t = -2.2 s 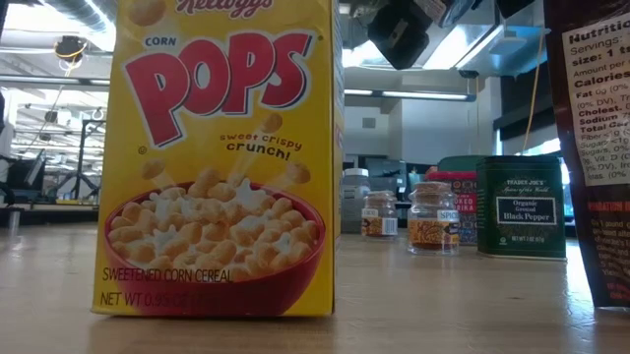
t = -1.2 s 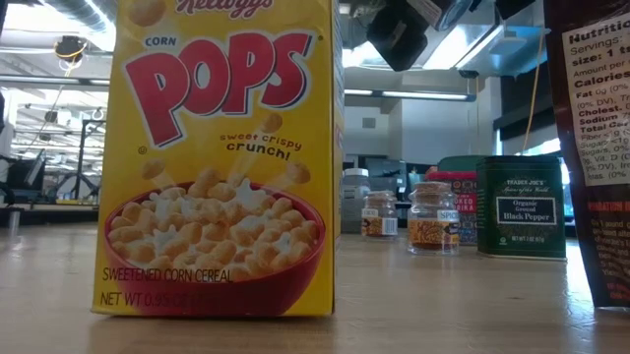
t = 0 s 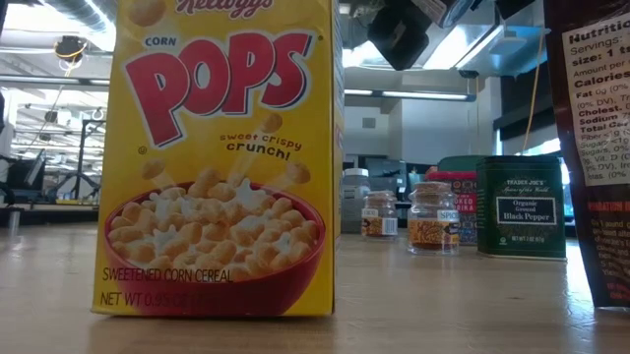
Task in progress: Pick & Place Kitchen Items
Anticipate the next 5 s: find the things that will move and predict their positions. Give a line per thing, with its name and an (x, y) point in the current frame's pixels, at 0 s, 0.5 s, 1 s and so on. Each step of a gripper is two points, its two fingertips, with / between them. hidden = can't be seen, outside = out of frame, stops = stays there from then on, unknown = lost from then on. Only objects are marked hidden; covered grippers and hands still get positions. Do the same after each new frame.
robot's left gripper: outside outside outside outside outside outside outside outside outside (250, 42)/(244, 42) (255, 102)/(251, 102)
robot's right gripper: outside outside/(367, 3) outside/(366, 18) outside/(377, 4) outside/(397, 8) outside/(408, 21) outside/(409, 13) (462, 5)/(461, 6) outside outside outside

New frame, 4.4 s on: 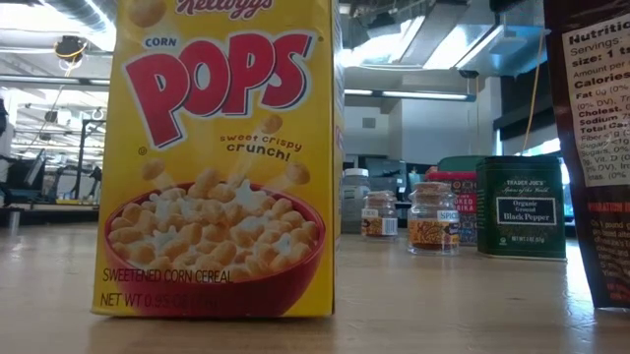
robot's left gripper: (254, 29)/(247, 29) (254, 88)/(250, 88) (252, 144)/(249, 145) (254, 159)/(251, 160) (255, 158)/(252, 159) (255, 158)/(253, 159) (252, 171)/(248, 173) (248, 179)/(243, 182) stops

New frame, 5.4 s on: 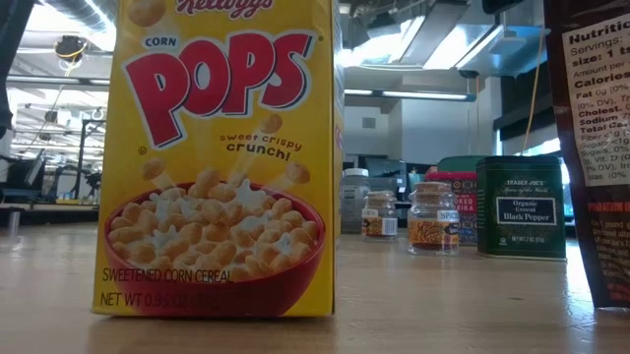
robot's left gripper: (249, 179)/(243, 183) (249, 179)/(243, 183) (249, 176)/(241, 181) (251, 152)/(244, 157) (226, 108)/(220, 107) (221, 55)/(212, 42) (194, 56)/(184, 42) (170, 39)/(156, 17) (156, 61)/(136, 41) (165, 84)/(150, 75) (167, 105)/(157, 110)
robot's right gripper: outside outside outside outside outside outside/(413, 25) (363, 20)/(351, 39) (361, 1)/(349, 23) outside/(348, 21) outside/(347, 21) outside/(338, 10)

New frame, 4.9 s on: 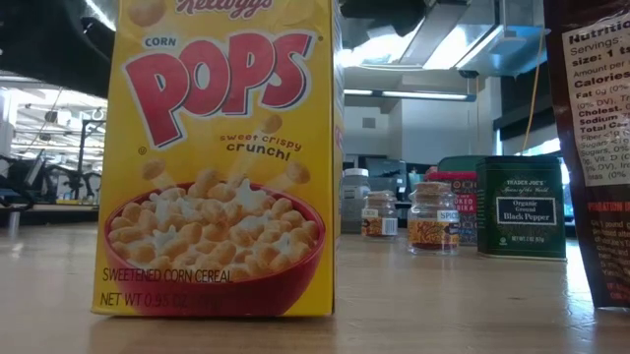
robot's left gripper: (164, 105)/(150, 105) (164, 113)/(155, 120) (163, 113)/(158, 109) (168, 120)/(166, 117) (180, 129)/(186, 129) (179, 162)/(191, 163) (182, 188)/(196, 196) (197, 191)/(207, 198) (213, 126)/(214, 127) (243, 89)/(246, 87) (285, 80)/(287, 80)
robot's right gripper: outside/(342, 11) outside/(328, 12) outside/(329, 13) outside/(330, 14) outside/(329, 13) outside/(329, 5) outside/(329, 1) outside outside/(333, 1) outside outside/(319, 11)

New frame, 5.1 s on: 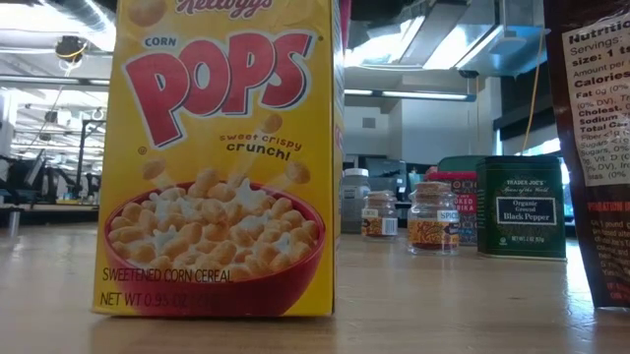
small red cereal box: (317, 8) (320, 65) (322, 76) (337, 74) (393, 68) (454, 63) (492, 46) (532, 65) (534, 91) (508, 116) (482, 141)
robot's left gripper: (289, 82)/(291, 81) (302, 79)/(304, 78) (305, 81)/(307, 79) (304, 81)/(307, 81) (283, 76)/(289, 91) (255, 90)/(260, 113) (243, 72)/(250, 97) (209, 21)/(222, 37) (194, 52)/(202, 59) (194, 78)/(197, 81) (198, 85)/(200, 88)
robot's right gripper: outside/(319, 15) (323, 7)/(315, 34) (315, 30)/(312, 43) (315, 35)/(313, 43) (370, 49)/(374, 54) (439, 55)/(450, 54) (469, 38)/(479, 40) (537, 24)/(549, 28) (466, 84)/(477, 88) (473, 109)/(486, 109) (463, 133)/(476, 132)

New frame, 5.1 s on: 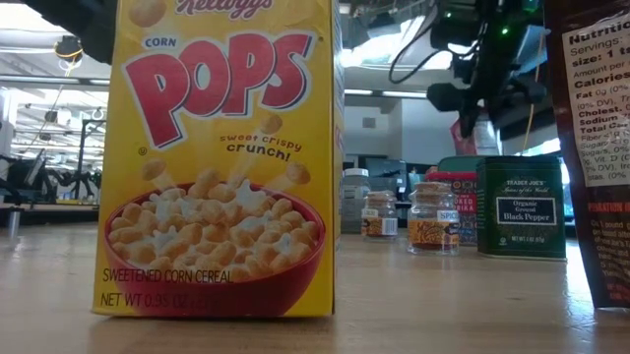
small red cereal box: (476, 146) (470, 155) (463, 165) (457, 175) (448, 183) (439, 191) (439, 192) (438, 194) (438, 194) hidden hidden
robot's right gripper: (463, 137)/(476, 135) (457, 149)/(470, 147) (450, 164)/(463, 161) (446, 166)/(458, 163) (445, 164)/(459, 161) (439, 175)/(452, 171) (437, 179)/(452, 174) (437, 179)/(452, 174) (435, 180)/(455, 174) (441, 169)/(461, 162) (438, 130)/(456, 122)

